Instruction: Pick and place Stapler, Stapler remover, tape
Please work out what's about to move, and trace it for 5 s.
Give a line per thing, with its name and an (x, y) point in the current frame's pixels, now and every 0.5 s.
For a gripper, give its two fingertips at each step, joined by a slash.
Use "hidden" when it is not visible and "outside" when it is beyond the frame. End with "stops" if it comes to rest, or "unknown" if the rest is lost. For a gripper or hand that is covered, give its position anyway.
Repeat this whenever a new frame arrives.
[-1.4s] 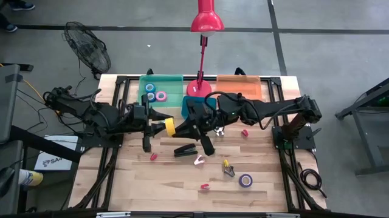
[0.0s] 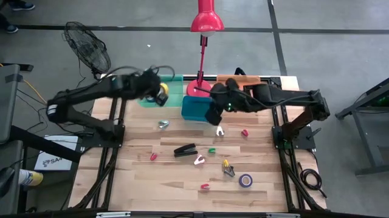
robot's left gripper: (158, 86)/(159, 87) (160, 79)/(161, 79) (159, 84)/(160, 84) (157, 85)/(158, 85) (156, 87)/(158, 87) (155, 82)/(161, 83) (163, 79)/(169, 82) (168, 94)/(173, 100) (167, 113)/(171, 120) (167, 119)/(171, 126) (167, 119)/(171, 126)
robot's right gripper: (207, 102)/(211, 97) (227, 83)/(230, 79) (231, 76)/(234, 71) (231, 72)/(234, 68) (231, 72)/(234, 68) (235, 78)/(237, 73) (243, 96)/(247, 92) (244, 140)/(249, 138) (252, 170)/(257, 169) (248, 179)/(253, 179) (249, 181)/(253, 180)

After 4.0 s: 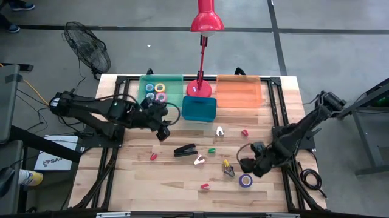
purple tape roll: (246, 180) hidden hidden hidden hidden (204, 126) (196, 114) (195, 116) (193, 116) (187, 110) (182, 95)
robot's left gripper: (167, 113)/(171, 120) (167, 119)/(171, 126) (167, 119)/(171, 126) (167, 119)/(171, 126) (177, 123)/(179, 131) (189, 127)/(189, 137) (194, 119)/(194, 128) (195, 120)/(194, 127) (195, 123)/(195, 125) (194, 117)/(194, 119) (185, 96)/(185, 98)
robot's right gripper: (252, 170)/(257, 169) (248, 179)/(253, 179) (249, 181)/(253, 180) (244, 176)/(245, 176) (223, 147)/(224, 146) (211, 117)/(211, 116) (200, 108)/(200, 107) (196, 110)/(197, 108) (194, 111)/(195, 109) (202, 102)/(205, 95) (223, 91)/(228, 83)

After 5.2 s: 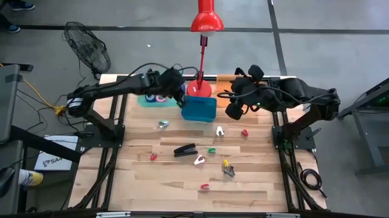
purple tape roll: (181, 88) hidden hidden hidden hidden hidden hidden (170, 92) stops
robot's left gripper: (183, 91)/(184, 92) (175, 90)/(176, 91) (172, 93)/(173, 94) (170, 91)/(174, 95) (172, 85)/(176, 90) (173, 83)/(177, 88) (172, 92)/(175, 98) stops
robot's right gripper: (226, 91)/(230, 83) (230, 86)/(235, 79) (230, 84)/(236, 78) (232, 85)/(238, 79) (230, 107)/(235, 102) (223, 122)/(229, 120) (220, 127)/(226, 126) (218, 130)/(228, 129) (216, 129)/(226, 128) (214, 131)/(224, 130) (218, 134)/(227, 133)

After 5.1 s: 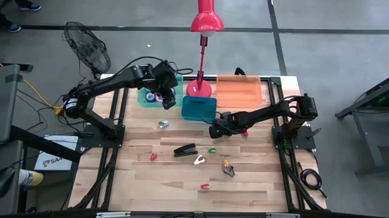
robot's left gripper: (172, 92)/(174, 99) (172, 92)/(175, 99) (171, 92)/(174, 98) (171, 92)/(174, 98) (171, 92)/(174, 98) (171, 92)/(174, 98) (171, 92)/(174, 98) (171, 92)/(174, 98) (173, 97)/(176, 103) (168, 108)/(170, 114) (161, 121)/(161, 128)
robot's right gripper: (219, 135)/(227, 133) (223, 137)/(227, 135) (211, 128)/(214, 126) (204, 113)/(206, 110) (205, 113)/(206, 109) (205, 114)/(206, 109) (204, 116)/(206, 108) (214, 117)/(219, 110) (231, 136)/(236, 128) (238, 158)/(243, 150) (235, 182)/(240, 175)

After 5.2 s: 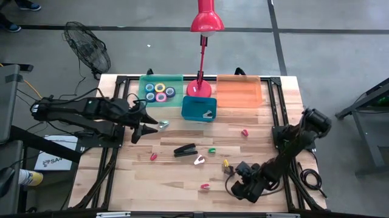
dark gray staple remover: (229, 171) (229, 171) (229, 171) (229, 167) (229, 163) (219, 140) (210, 111) (208, 106) (205, 109) (193, 113) (190, 113)
robot's left gripper: (158, 123)/(158, 130) (157, 123)/(157, 131) (156, 124)/(156, 131) (156, 123)/(156, 130) (156, 121)/(156, 129) (156, 119)/(157, 126) (156, 115)/(158, 121) (158, 113)/(162, 118) (160, 112)/(165, 116) (158, 112)/(164, 116) (159, 114)/(167, 122)
robot's right gripper: (236, 186)/(242, 180) (234, 179)/(240, 173) (229, 169)/(235, 162) (230, 167)/(234, 164) (230, 167)/(232, 165) (219, 144)/(220, 141) (208, 111)/(209, 109) (207, 109)/(208, 107) (207, 112)/(208, 107) (207, 111)/(210, 104) (221, 103)/(225, 94)

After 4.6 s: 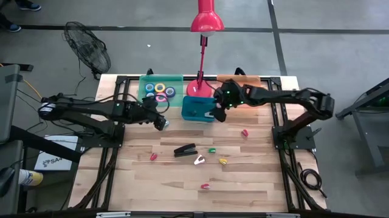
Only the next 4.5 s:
silver-blue staple remover: (163, 124) hidden (163, 124) (163, 124) hidden hidden hidden hidden (196, 113) (195, 113)
robot's left gripper: (157, 112)/(164, 116) (160, 115)/(168, 124) (162, 116)/(169, 126) (159, 118)/(165, 128) (161, 122)/(164, 128) (165, 125)/(167, 128) (181, 111)/(183, 114) (192, 109)/(194, 112) (191, 108)/(194, 109) (191, 106)/(194, 108)
robot's right gripper: (209, 110)/(212, 102) (224, 101)/(228, 92) (227, 101)/(231, 92) stops

